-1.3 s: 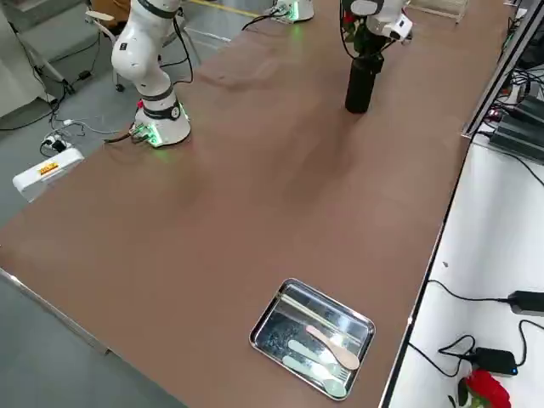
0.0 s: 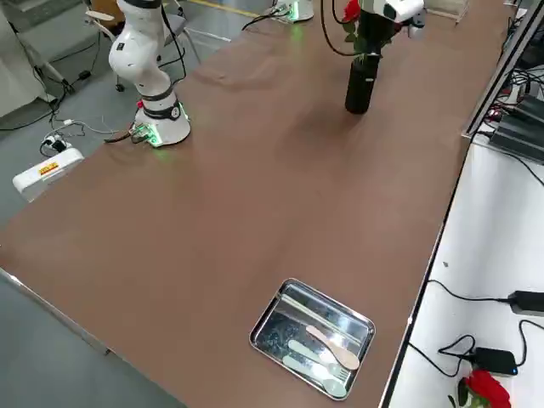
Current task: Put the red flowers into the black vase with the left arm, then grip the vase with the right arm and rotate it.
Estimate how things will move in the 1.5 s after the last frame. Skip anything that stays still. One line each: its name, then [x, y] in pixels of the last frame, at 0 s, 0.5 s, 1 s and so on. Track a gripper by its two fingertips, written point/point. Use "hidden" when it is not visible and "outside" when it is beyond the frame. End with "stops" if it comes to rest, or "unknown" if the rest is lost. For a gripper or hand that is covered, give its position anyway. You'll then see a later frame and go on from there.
black two-finger gripper: [359, 79]/[375, 60] [333, 78]/[351, 58] [314, 79]/[334, 59] [297, 82]/[318, 61]

